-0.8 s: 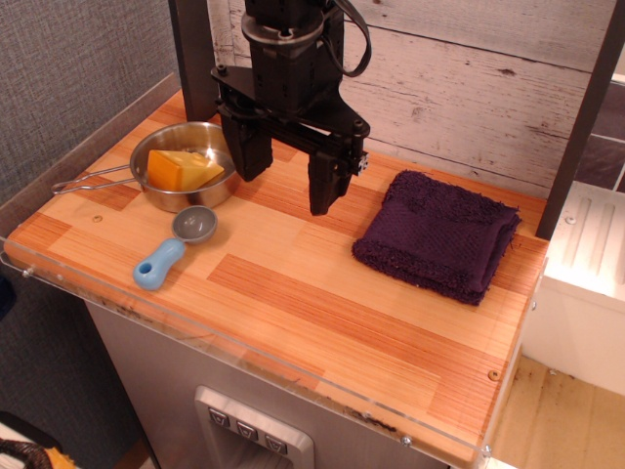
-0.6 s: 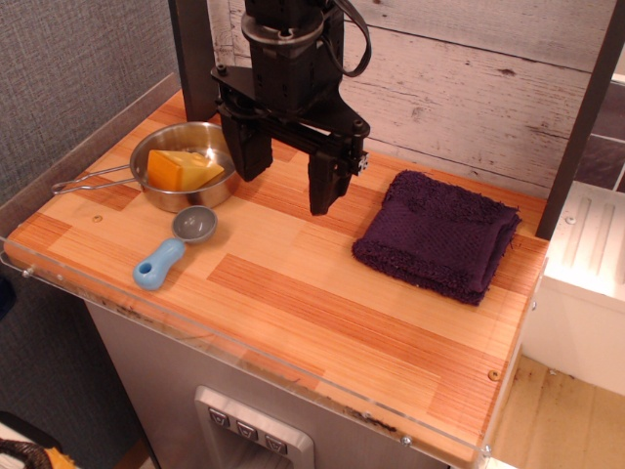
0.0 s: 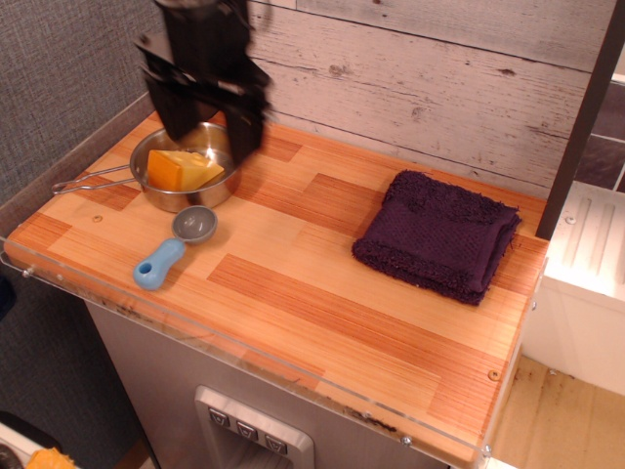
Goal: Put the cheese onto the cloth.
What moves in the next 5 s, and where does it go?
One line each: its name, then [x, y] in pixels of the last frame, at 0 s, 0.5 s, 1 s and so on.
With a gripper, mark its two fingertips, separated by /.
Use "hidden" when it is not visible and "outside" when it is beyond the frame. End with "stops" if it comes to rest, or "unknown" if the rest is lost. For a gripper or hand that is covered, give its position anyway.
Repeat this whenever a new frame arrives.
yellow cheese wedge: [182, 170] [182, 170] [182, 170] [182, 170] [185, 171] [189, 171] [219, 110] [319, 113] [419, 179] [451, 207] [444, 226]
black robot gripper: [179, 136]/[241, 162] [115, 109]/[172, 131] [132, 134]/[183, 155] [138, 152]/[188, 172] [155, 168]/[204, 185] [167, 176]/[214, 189] [198, 116]/[247, 130] [293, 115]/[349, 131] [385, 181]/[448, 202] [413, 208]/[480, 232] [409, 212]/[478, 240]

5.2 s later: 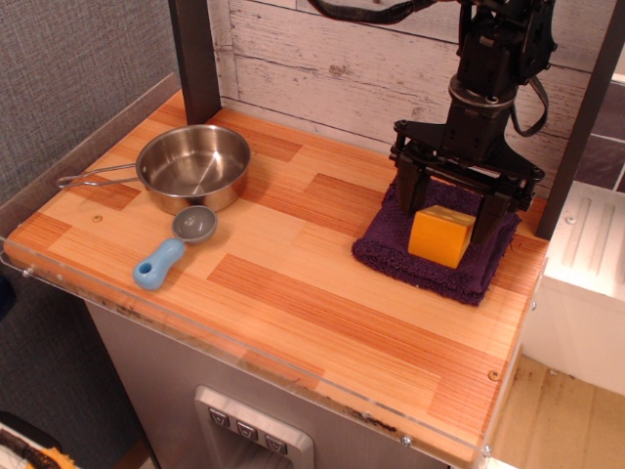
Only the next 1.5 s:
black robot gripper: [407, 214]/[478, 243] [385, 190]/[459, 216] [305, 162]/[376, 187] [253, 180]/[317, 204]

